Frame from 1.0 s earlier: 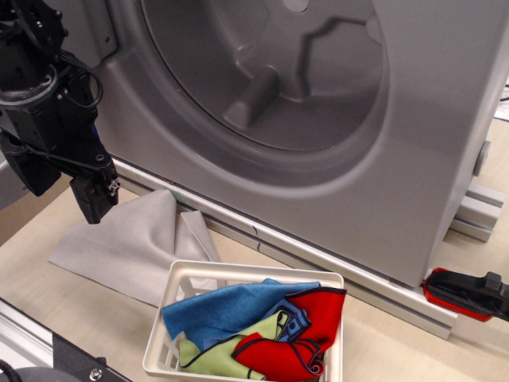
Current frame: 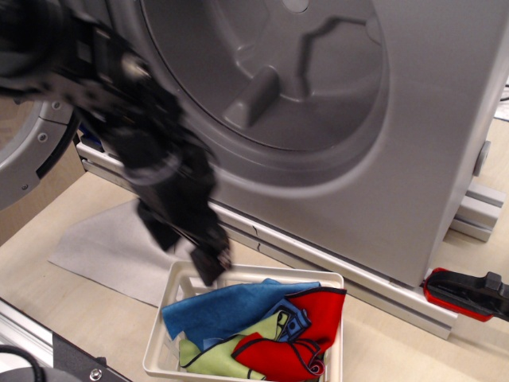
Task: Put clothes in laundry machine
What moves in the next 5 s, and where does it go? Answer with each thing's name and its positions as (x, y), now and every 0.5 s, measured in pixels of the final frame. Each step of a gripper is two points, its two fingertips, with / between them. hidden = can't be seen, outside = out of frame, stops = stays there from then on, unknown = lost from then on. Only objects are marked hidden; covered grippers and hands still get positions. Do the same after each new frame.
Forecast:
blue cloth: (231, 307) (231, 307) (231, 309) (239, 313) (248, 318) (252, 318) (248, 310) (252, 257) (247, 150) (252, 96) (275, 65)
red cloth with dark trim: (299, 337) (299, 337) (299, 337) (300, 338) (303, 341) (305, 342) (301, 344) (290, 335) stops
black robot gripper: (165, 249)/(209, 284) (193, 292)/(240, 327) (196, 303)/(243, 336) (200, 319)/(248, 351) (216, 334)/(265, 366) (222, 340)/(256, 365) (220, 338)/(230, 345) (216, 287)/(227, 293) (211, 184)/(221, 189) (225, 129)/(235, 133) (250, 97)/(261, 101)

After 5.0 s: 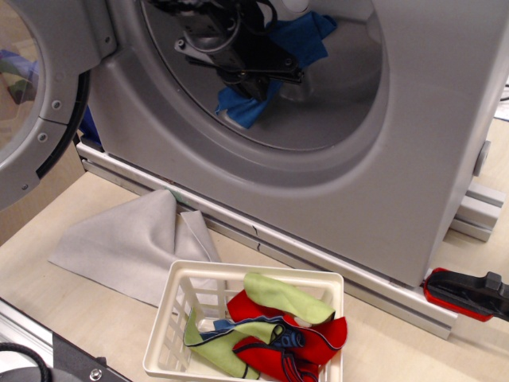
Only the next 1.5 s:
blue cloth: (275, 65) (292, 75) (312, 100) (312, 100)
black robot gripper: (250, 97)/(261, 101) (245, 98)/(274, 107) (227, 111)/(285, 127) (215, 118)/(282, 132)

